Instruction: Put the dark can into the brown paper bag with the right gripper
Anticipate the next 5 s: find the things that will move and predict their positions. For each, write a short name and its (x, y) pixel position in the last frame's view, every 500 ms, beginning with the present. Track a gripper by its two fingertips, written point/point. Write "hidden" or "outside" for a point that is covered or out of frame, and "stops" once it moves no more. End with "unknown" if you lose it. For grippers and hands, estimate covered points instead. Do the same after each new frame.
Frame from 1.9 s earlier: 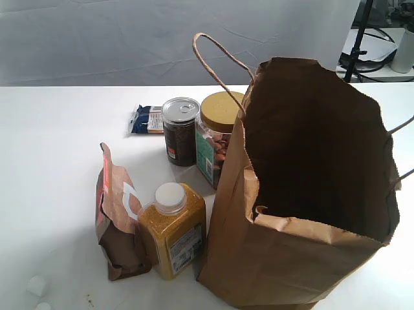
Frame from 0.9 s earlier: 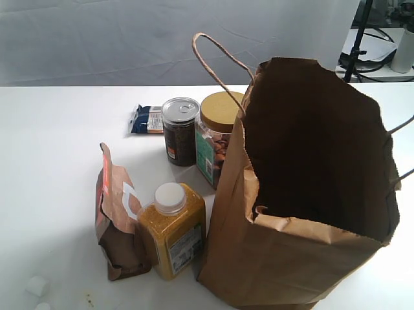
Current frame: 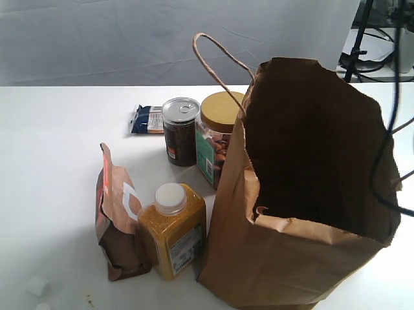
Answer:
dark can with silver lid: (181, 131) (181, 131) (181, 131) (178, 131) (175, 132) (180, 130) (189, 127) (192, 127) (196, 126) (194, 121) (182, 98)
robot's right gripper: outside (140, 35)/(182, 29) (152, 68)/(191, 61) (168, 106)/(203, 95) (153, 116)/(188, 108) (152, 121)/(190, 111) (166, 106)/(205, 94) (172, 113)/(214, 95) (176, 114)/(208, 100) (177, 115)/(208, 100) (161, 86)/(197, 75)

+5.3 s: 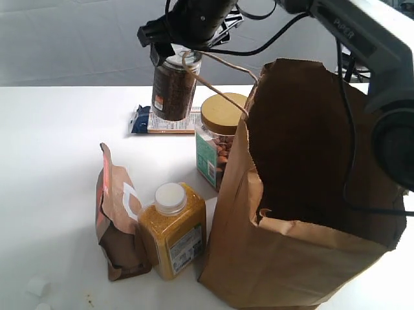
dark can with silver lid: (175, 83) (173, 39) hidden hidden (312, 163) (309, 175) (279, 223) hidden hidden hidden hidden
robot's right gripper: (155, 61)/(194, 52) outside outside outside (287, 110)/(343, 88) (280, 130)/(333, 108) (275, 131)/(337, 106) (383, 22)/(383, 22) outside outside outside

